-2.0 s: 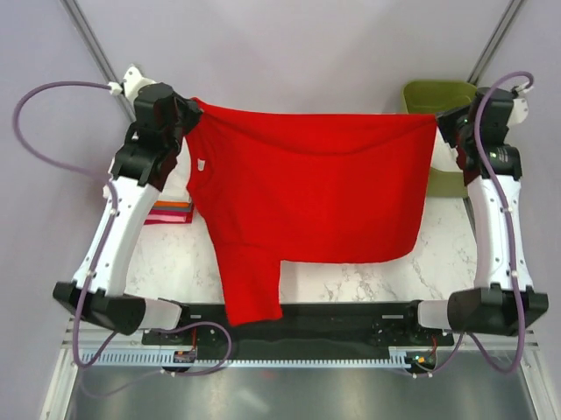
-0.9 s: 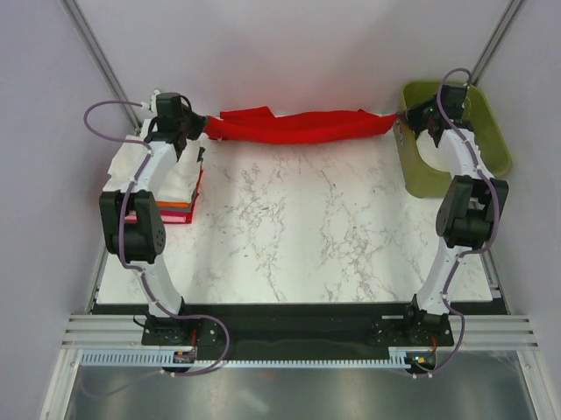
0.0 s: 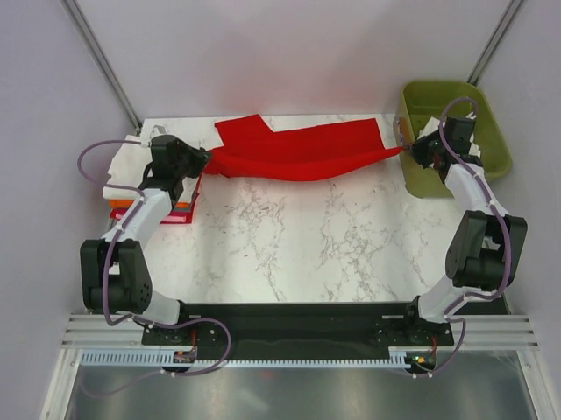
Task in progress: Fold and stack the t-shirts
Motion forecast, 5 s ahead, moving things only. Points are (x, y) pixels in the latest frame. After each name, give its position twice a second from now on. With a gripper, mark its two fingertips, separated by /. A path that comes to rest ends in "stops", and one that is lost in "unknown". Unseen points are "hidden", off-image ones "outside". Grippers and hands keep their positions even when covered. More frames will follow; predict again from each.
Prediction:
red t-shirt: (300, 150) (302, 162) (301, 181) (300, 198) (301, 203) stops
robot's left gripper: (210, 154)/(210, 154) (211, 172)/(211, 172) (213, 219)/(213, 219) (206, 247)/(206, 247) (201, 258)/(209, 243) (198, 213)/(213, 199) (216, 194)/(234, 183) (223, 191)/(241, 181) (229, 184)/(244, 176) (234, 185)/(243, 180) (240, 180)/(241, 179)
robot's right gripper: (406, 147)/(406, 147) (411, 174)/(411, 174) (410, 210)/(410, 210) (416, 238)/(416, 238) (418, 243)/(425, 258) (400, 208)/(409, 215) (375, 207)/(385, 211) (374, 204)/(385, 208) (307, 187)/(315, 190) (286, 190)/(293, 193) (280, 192)/(284, 194)

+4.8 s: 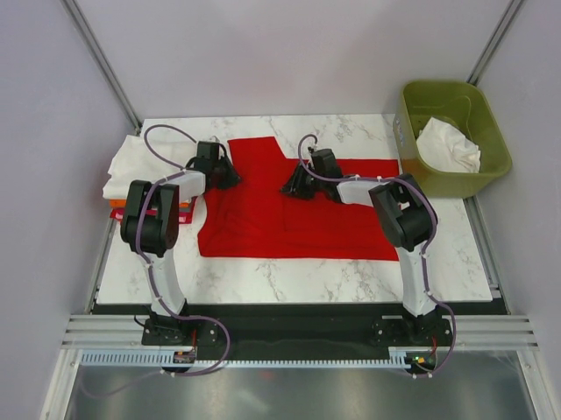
robot's left gripper: (239, 182)/(242, 180) (241, 179)/(241, 179) (237, 183)/(242, 180) (238, 184)/(239, 184) (237, 180)/(237, 180) (236, 176)/(236, 176) (241, 171)/(241, 171) (241, 171)/(241, 171) (235, 165)/(247, 160) (233, 139)/(246, 134) (229, 143)/(243, 137)
robot's right gripper: (281, 192)/(287, 194) (280, 192)/(280, 192) (280, 191)/(280, 191) (280, 191)/(280, 191) (281, 192)/(281, 192) (282, 188)/(282, 188) (286, 189)/(286, 189) (287, 188)/(287, 188) (290, 183)/(296, 185) (307, 164)/(313, 166) (324, 164)/(332, 167)

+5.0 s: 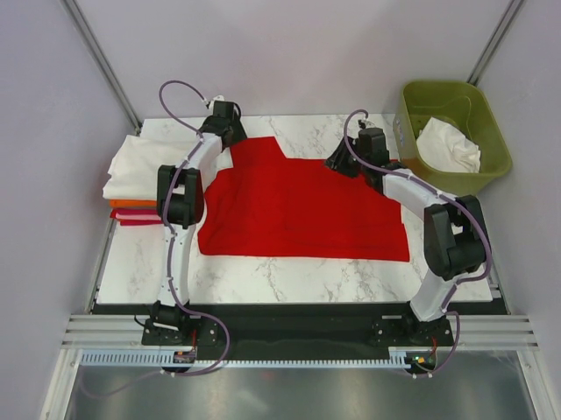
robot's left gripper: (229, 142)/(242, 137) (231, 144)/(241, 139) (237, 141)/(237, 141) (234, 136)/(234, 136) (222, 132)/(222, 132) (222, 132)/(222, 132) (222, 132)/(222, 132) (222, 126)/(222, 126) (224, 123)/(224, 123) (223, 137)/(223, 137) (218, 146)/(218, 146)
robot's right gripper: (325, 163)/(333, 167) (344, 165)/(352, 170) (368, 160)/(381, 165) (379, 157)/(392, 161) (376, 151)/(388, 154) (373, 149)/(385, 152) (379, 150)/(382, 151) (378, 151)/(378, 151) (377, 152)/(377, 152) (383, 157)/(383, 157) (387, 166)/(387, 166)

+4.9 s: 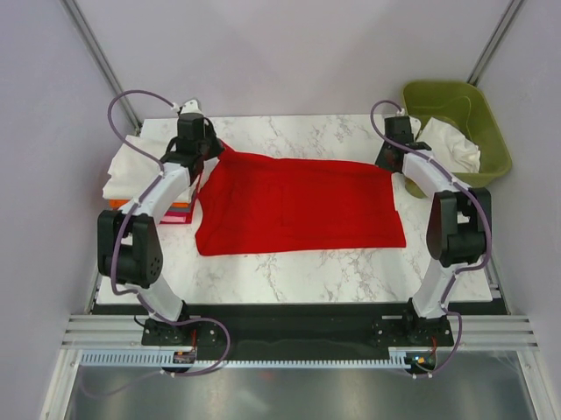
red t-shirt: (296, 205) (296, 209) (296, 213) (299, 217) stops
robot's left gripper: (220, 143)/(220, 143) (216, 155)/(216, 155) (214, 163)/(214, 163) (213, 187)/(213, 187) (217, 213)/(217, 213) (215, 234)/(226, 231) (212, 228)/(230, 221) (220, 199)/(232, 193) (228, 196)/(234, 192) stops
robot's right gripper: (385, 165)/(385, 165) (389, 169)/(389, 169) (391, 176)/(391, 176) (394, 190)/(394, 190) (397, 211)/(397, 211) (392, 201)/(402, 207) (314, 195)/(323, 197) (261, 192)/(269, 192) (249, 203)/(256, 204) (249, 214)/(254, 216) (257, 221)/(257, 221)

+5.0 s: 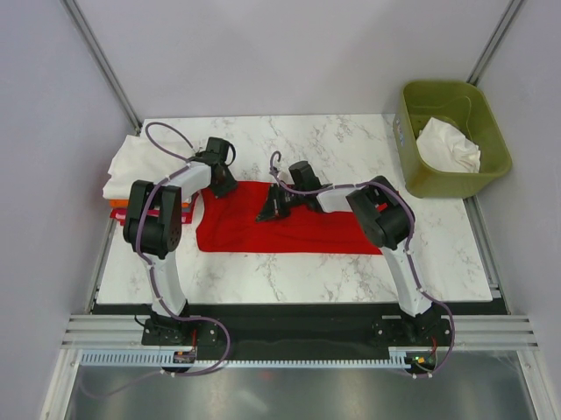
robot's left gripper: (225, 195)/(233, 191) (225, 195)/(233, 191) (225, 195)/(232, 191) (223, 194)/(231, 189) (233, 199)/(242, 196) (232, 200)/(240, 196) (232, 200)/(240, 196) (232, 200)/(240, 196) (229, 198)/(239, 194) (224, 206)/(234, 202) (231, 204)/(231, 204)
robot's right gripper: (257, 221)/(257, 221) (269, 230)/(270, 230) (270, 232)/(277, 233) (261, 217)/(269, 217) (263, 224)/(269, 224) (272, 234)/(272, 234) (273, 241)/(275, 241) (270, 241)/(277, 241) (254, 219)/(259, 220) (266, 220)/(271, 220) (340, 207)/(340, 207)

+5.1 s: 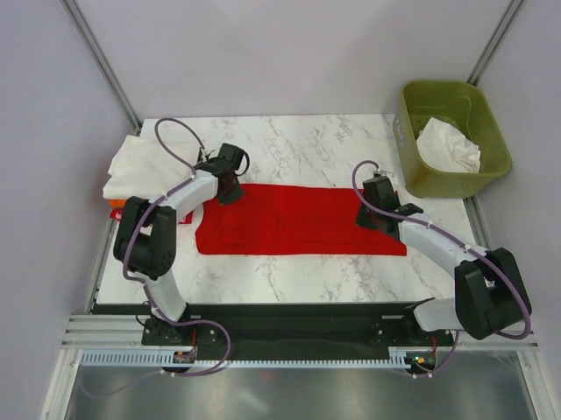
red t-shirt: (299, 220) (299, 220) (287, 210) (285, 218) (283, 226) (282, 228) (282, 227) (285, 220) (296, 204) stops
robot's left gripper: (234, 200)/(234, 200) (244, 193)/(244, 193) (260, 171)/(260, 171) (288, 166)/(288, 166) (283, 166)/(291, 163) (257, 202)/(266, 200) (235, 217)/(243, 213) (237, 221)/(244, 217) (241, 227)/(252, 222) (243, 246)/(254, 242) (249, 264)/(259, 261)
robot's right gripper: (358, 220)/(358, 220) (366, 234)/(366, 234) (331, 246)/(331, 246) (270, 258)/(271, 258) (316, 180)/(327, 183) (305, 159)/(315, 166) (297, 152)/(300, 154) (316, 142)/(316, 142) (329, 126)/(339, 134) (325, 165)/(337, 170) (326, 250)/(338, 252)

